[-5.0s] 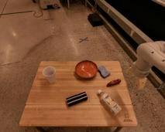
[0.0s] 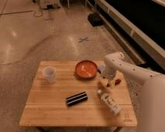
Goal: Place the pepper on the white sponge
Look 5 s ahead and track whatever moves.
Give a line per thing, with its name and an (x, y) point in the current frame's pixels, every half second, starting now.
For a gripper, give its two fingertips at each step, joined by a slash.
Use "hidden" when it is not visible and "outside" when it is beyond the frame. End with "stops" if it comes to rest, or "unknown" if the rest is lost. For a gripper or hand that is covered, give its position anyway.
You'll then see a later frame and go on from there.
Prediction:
dark red pepper: (114, 83) (113, 83) (112, 83) (110, 83) (109, 84) (108, 84) (107, 84) (106, 84) (104, 85) (103, 85) (102, 83)
robot's right gripper: (110, 87)/(99, 77) (110, 86)/(99, 76) (116, 87)/(105, 77) (117, 90)/(107, 79) (114, 86)/(108, 79) (112, 83)/(109, 81) (111, 81)/(108, 78) (108, 79)/(105, 77) (105, 81)/(102, 79) (103, 83)/(100, 81) (103, 82)/(100, 79)

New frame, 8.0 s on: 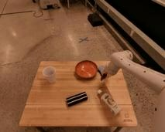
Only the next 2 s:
dark red pepper: (104, 77) (104, 77) (104, 74) (103, 73) (102, 73)
robot's right gripper: (104, 77)/(101, 73) (104, 76)/(101, 73) (104, 74)/(101, 70) (105, 75)/(98, 68) (105, 75)/(95, 65)

